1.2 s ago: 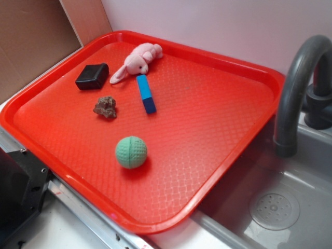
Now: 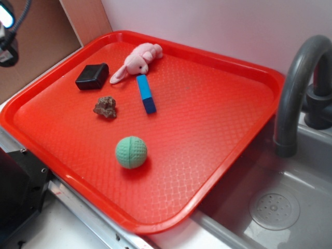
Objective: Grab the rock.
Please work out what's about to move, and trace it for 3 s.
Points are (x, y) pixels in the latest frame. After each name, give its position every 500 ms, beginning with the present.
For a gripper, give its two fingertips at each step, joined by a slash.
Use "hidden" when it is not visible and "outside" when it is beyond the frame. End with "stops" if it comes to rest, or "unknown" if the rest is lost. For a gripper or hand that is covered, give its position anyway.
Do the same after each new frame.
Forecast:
robot's right gripper: (15, 25)/(20, 52) (79, 40)/(76, 71) (111, 67)/(96, 94) (118, 91)/(102, 117) (124, 104)/(110, 127) (106, 97)/(98, 117) (68, 53)/(76, 68)

